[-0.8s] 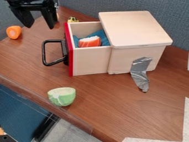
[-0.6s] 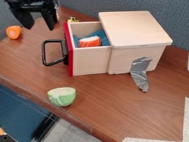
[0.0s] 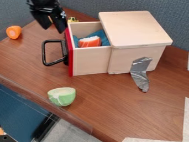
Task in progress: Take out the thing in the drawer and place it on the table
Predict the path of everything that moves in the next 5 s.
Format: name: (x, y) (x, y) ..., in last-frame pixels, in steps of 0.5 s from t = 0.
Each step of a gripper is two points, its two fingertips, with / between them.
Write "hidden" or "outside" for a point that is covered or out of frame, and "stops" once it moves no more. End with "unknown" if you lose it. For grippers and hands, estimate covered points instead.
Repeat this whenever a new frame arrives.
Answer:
toy salmon sushi: (90, 42) (90, 42) (90, 42) (90, 42) (90, 42) (90, 42) (90, 43) (90, 41) (83, 23) (69, 18) (51, 22)
black robot gripper: (46, 29)/(61, 33) (63, 29)/(75, 36) (75, 30)/(85, 39) (78, 31)/(87, 39) (81, 33)/(90, 41) (83, 36)/(93, 44) (85, 38)/(94, 45) (85, 36)/(93, 43) (77, 19)/(85, 24) (63, 13)/(71, 18) (45, 19)/(53, 23)

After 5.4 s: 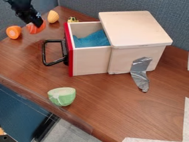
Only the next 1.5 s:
toy salmon sushi: (36, 26) (37, 33) stops
black robot gripper: (31, 23)/(39, 27) (31, 28)/(42, 31) (32, 26)/(43, 28) (25, 14)/(38, 17)

